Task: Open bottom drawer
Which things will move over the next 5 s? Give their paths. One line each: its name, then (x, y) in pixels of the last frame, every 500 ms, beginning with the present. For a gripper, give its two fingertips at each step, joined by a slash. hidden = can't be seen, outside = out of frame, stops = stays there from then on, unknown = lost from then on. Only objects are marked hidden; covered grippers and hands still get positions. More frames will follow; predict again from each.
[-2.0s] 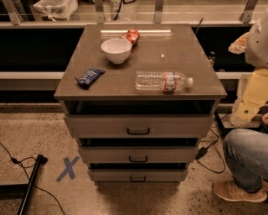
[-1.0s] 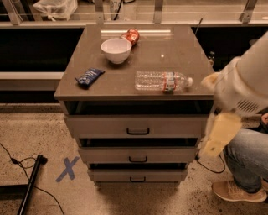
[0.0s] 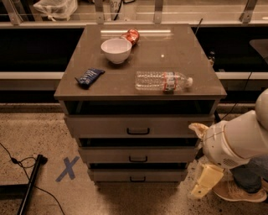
robot gripper with yellow fingers: (189, 126)/(194, 197) (182, 139)/(186, 203) (174, 151)/(179, 210) (169, 158)/(171, 213) (166, 158)/(167, 209) (162, 159)/(163, 205) (160, 161)/(162, 205) (160, 164)/(164, 207) (160, 169)/(165, 210) (161, 173)/(165, 212) (162, 173)/(163, 210)

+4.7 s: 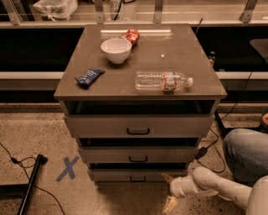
robot gripper with yellow fingers: (162, 174)/(165, 213) (162, 172)/(164, 208) (163, 170)/(164, 204) (163, 171)/(162, 202) (162, 178)/(161, 197) (163, 176)/(162, 199) (161, 170)/(160, 196) (160, 166)/(159, 193) (159, 166)/(158, 191) (158, 166)/(158, 189) (158, 166)/(158, 187)

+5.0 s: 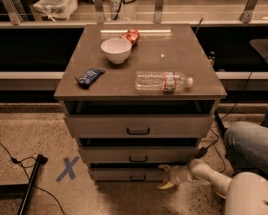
robot gripper with yellow fingers: (158, 166)/(158, 187) (161, 166)/(160, 189) (162, 167)/(160, 188) (162, 172)/(162, 182) (162, 182)/(162, 185) (162, 184)/(162, 191) (162, 178)/(162, 200) (164, 168)/(166, 206) (165, 165)/(167, 204) (166, 164)/(167, 202) (165, 165)/(167, 202)

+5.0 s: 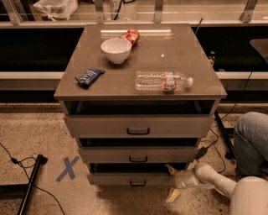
grey drawer with black handle: (137, 176) (137, 176) (137, 178) (137, 183) stops
robot gripper with yellow fingers: (165, 165)/(167, 202) (162, 172)/(164, 196) (162, 177)/(163, 191) (163, 186)/(164, 196) (162, 184)/(165, 204) (163, 175)/(168, 209) (162, 172)/(165, 206) (160, 179)/(160, 193) (159, 180)/(160, 187) (159, 182)/(159, 184) (157, 183)/(157, 185)

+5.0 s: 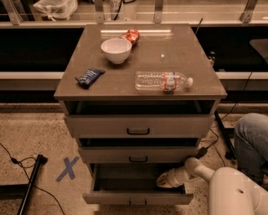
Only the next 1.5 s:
grey drawer with black handle: (138, 185) (138, 187) (138, 191) (138, 192)
robot gripper with yellow fingers: (157, 183)/(157, 185) (157, 189)/(157, 191) (157, 194)/(157, 196) (158, 196)/(159, 198)

